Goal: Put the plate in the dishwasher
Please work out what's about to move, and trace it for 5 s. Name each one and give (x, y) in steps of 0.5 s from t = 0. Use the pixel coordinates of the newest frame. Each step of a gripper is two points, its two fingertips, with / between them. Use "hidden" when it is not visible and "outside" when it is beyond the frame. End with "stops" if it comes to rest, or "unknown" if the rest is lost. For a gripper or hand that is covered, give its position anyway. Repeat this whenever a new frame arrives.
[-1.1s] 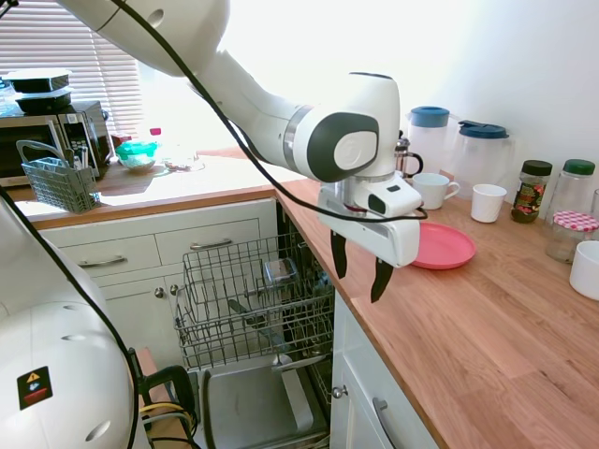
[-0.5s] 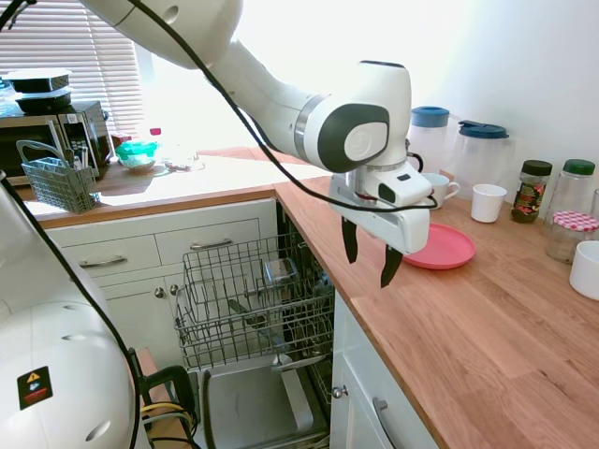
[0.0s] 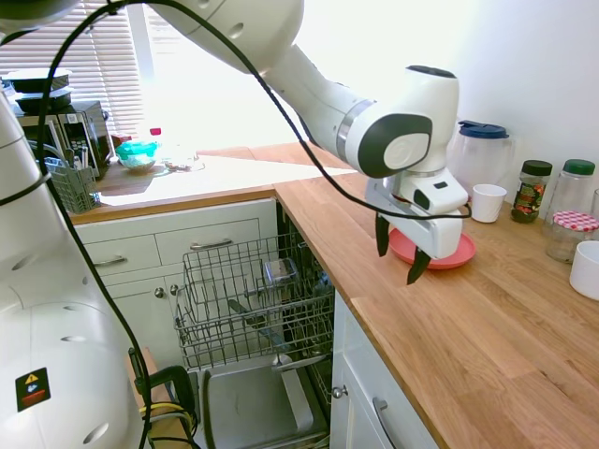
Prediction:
pink plate: (431, 245) (431, 245) (431, 245) (428, 245) (422, 245) (416, 244) (412, 239) (389, 177) (315, 142) (275, 176) (249, 219)
robot gripper: (382, 256)/(408, 284) (408, 238)/(430, 269) (418, 240)/(437, 271) (423, 245)/(438, 271) (427, 252)/(436, 270) (430, 259)/(434, 268) (434, 252)/(435, 257) (411, 177)/(413, 181) (334, 124)/(337, 126) (282, 148)/(286, 149) (250, 188)/(255, 187)

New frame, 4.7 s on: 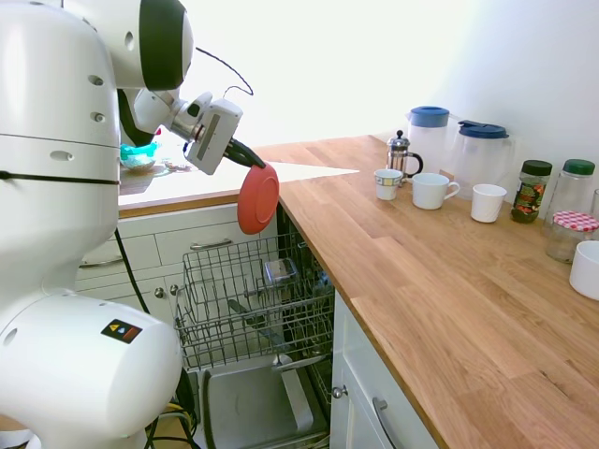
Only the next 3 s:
pink plate: (258, 198) (242, 237) (231, 253) (220, 268) (213, 279) (209, 288) (207, 293)
robot gripper: (261, 167)/(265, 166) (241, 206)/(246, 205) (231, 223)/(236, 222) (221, 238)/(226, 238) (212, 248)/(218, 246) (203, 254)/(211, 246) (197, 258)/(207, 247)

